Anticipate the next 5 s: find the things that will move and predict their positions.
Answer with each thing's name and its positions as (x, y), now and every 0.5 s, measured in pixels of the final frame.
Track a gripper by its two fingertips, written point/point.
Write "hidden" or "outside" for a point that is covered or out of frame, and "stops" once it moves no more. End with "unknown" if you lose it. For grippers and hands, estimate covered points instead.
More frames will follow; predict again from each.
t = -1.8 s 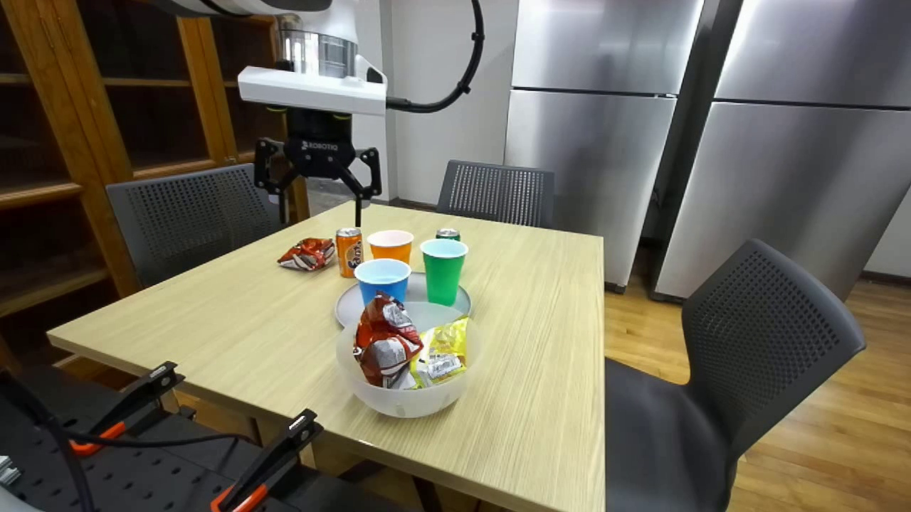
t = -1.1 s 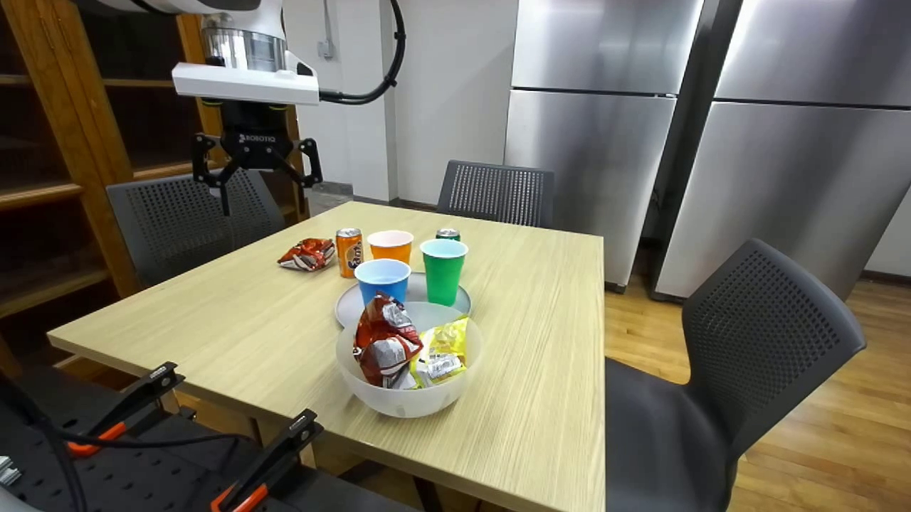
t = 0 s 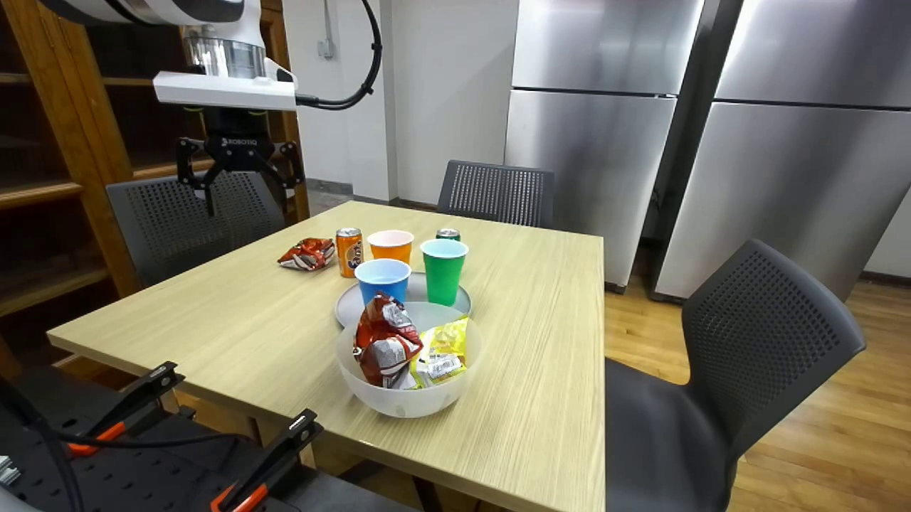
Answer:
gripper: (284, 212)/(218, 216) (281, 208)/(221, 211) (285, 206)/(231, 209) (279, 209)/(229, 211) (282, 217)/(235, 219) (285, 219)/(239, 221) (286, 222)/(240, 224) (291, 228)/(247, 230) (298, 233)/(257, 233) (308, 237)/(268, 236) (310, 246)/(271, 244)

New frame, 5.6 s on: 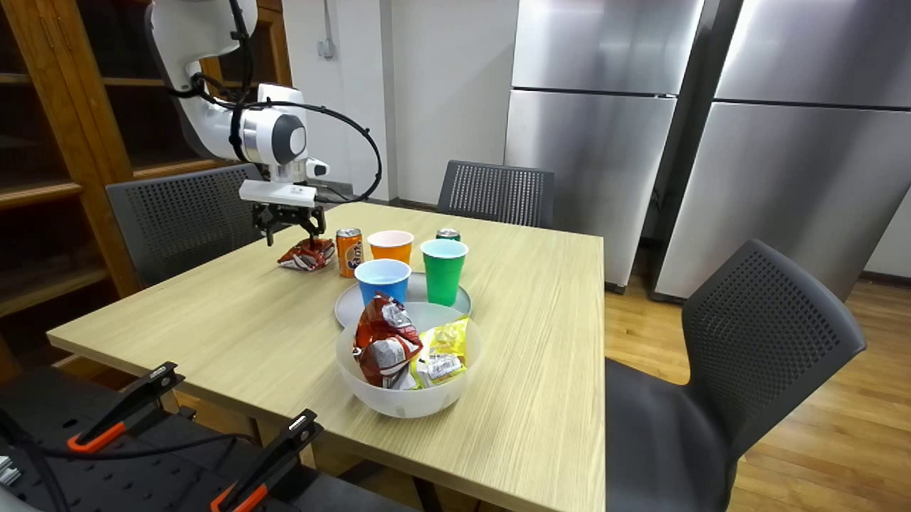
red chip bag: (307, 255) (307, 255) (305, 254) (306, 252) (299, 237) (293, 222) (289, 206) (287, 190) (298, 175) (321, 163) (368, 172)
gripper: (311, 247)/(273, 245) (313, 247)/(274, 245) (307, 251)/(288, 250) (298, 250)/(297, 250) (291, 239)/(290, 239) (282, 220)/(281, 220) (273, 203)/(273, 203) (274, 188)/(273, 188) (282, 173)/(281, 173) (302, 160)/(301, 159) (350, 169)/(349, 169)

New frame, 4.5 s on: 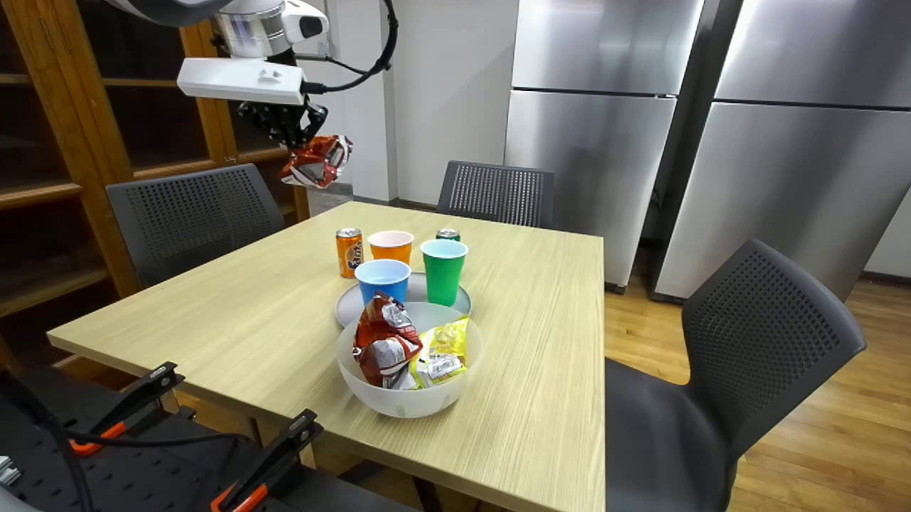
red chip bag: (317, 162) (366, 172) (407, 185) (425, 221) (418, 265) (417, 293) (420, 308) (421, 317) (424, 325) (429, 333) (430, 334)
gripper: (300, 160)/(299, 160) (346, 168)/(345, 168) (387, 181)/(386, 181) (406, 213)/(405, 213) (397, 257)/(395, 256) (393, 282)/(392, 282) (394, 295)/(393, 294) (393, 303)/(393, 303) (400, 311)/(392, 305) (415, 321)/(381, 292) (423, 324)/(377, 284)

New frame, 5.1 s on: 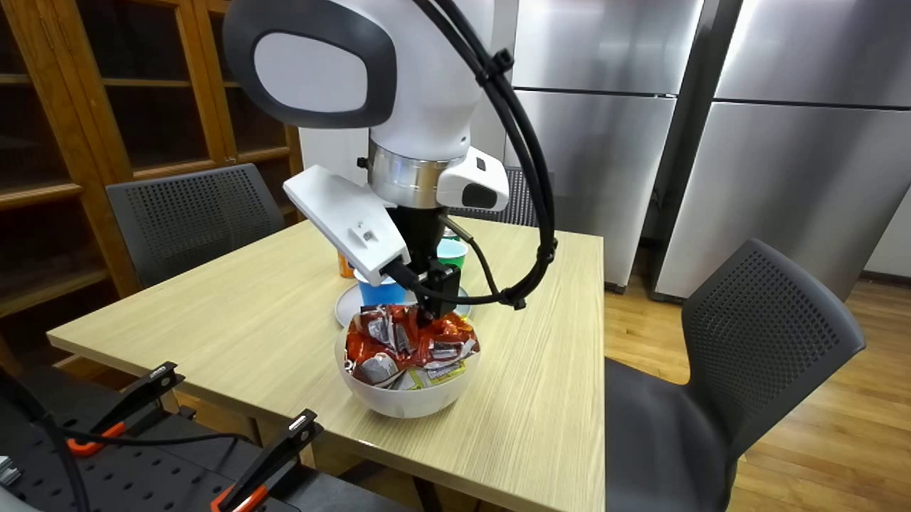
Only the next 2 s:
gripper: (423, 323)/(377, 284) (432, 311)/(384, 274) (450, 280)/(396, 251) (452, 246)/(395, 226) (452, 243)/(395, 224)

